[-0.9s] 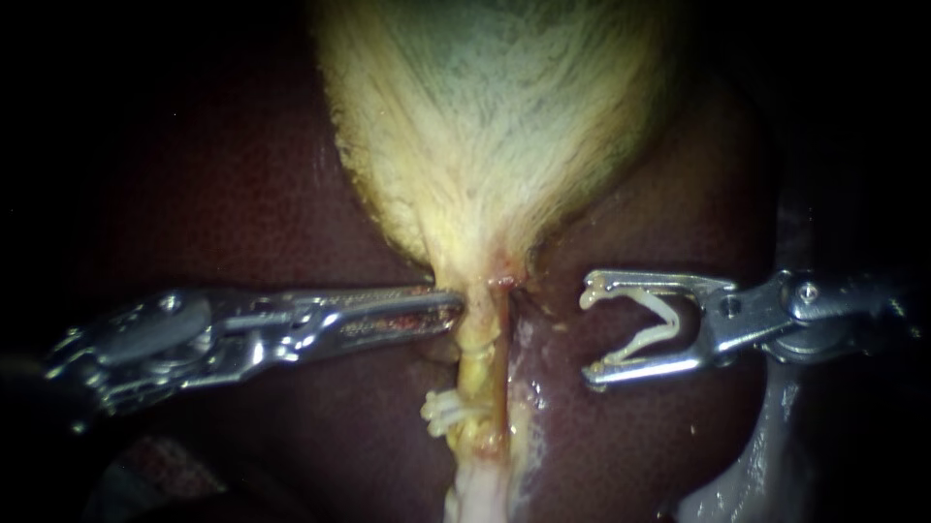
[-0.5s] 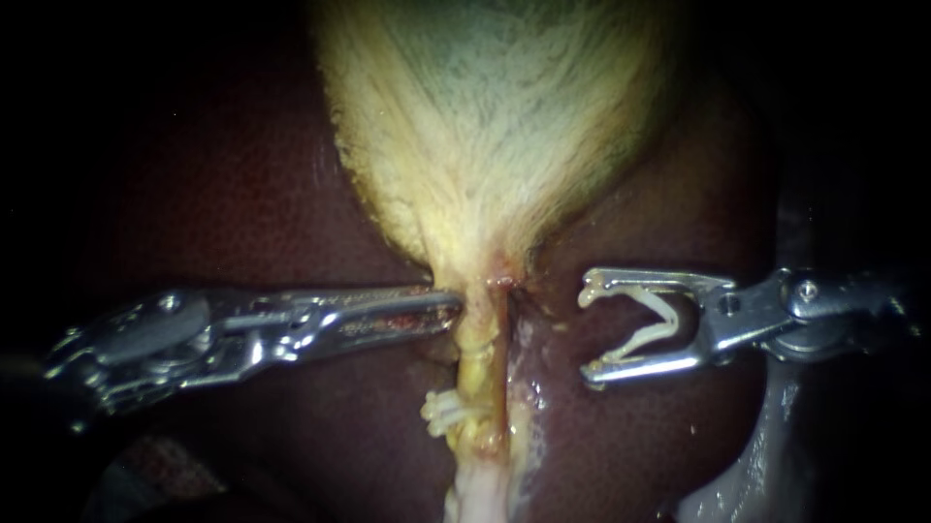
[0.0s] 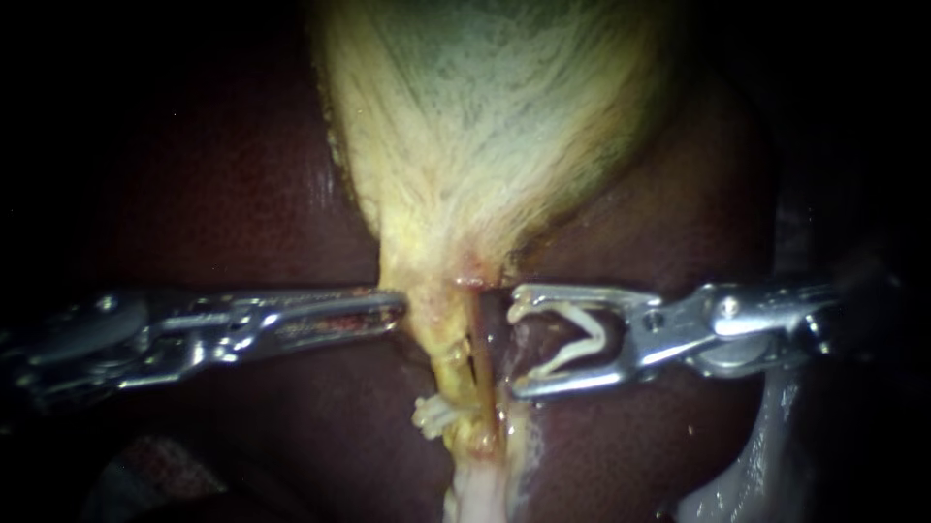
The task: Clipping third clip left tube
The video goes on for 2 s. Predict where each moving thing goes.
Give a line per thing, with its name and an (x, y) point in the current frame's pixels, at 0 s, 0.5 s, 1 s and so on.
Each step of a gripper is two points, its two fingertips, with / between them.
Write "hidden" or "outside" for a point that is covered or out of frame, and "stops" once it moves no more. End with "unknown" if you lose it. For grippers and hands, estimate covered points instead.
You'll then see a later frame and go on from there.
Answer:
white surgical clip: (560, 343) (487, 386) (463, 404) (443, 406) (436, 394)
yellowish duct tube: (449, 363) (433, 366) stops
left gripper: (404, 302)/(402, 317) (387, 308)/(383, 324) (391, 311)/(387, 327) (397, 311)/(392, 327) (400, 309)/(396, 325)
right gripper: (514, 293)/(514, 391) (444, 344)/(444, 433) (420, 367)/(425, 449) (401, 373)/(407, 450) (393, 360)/(399, 437)

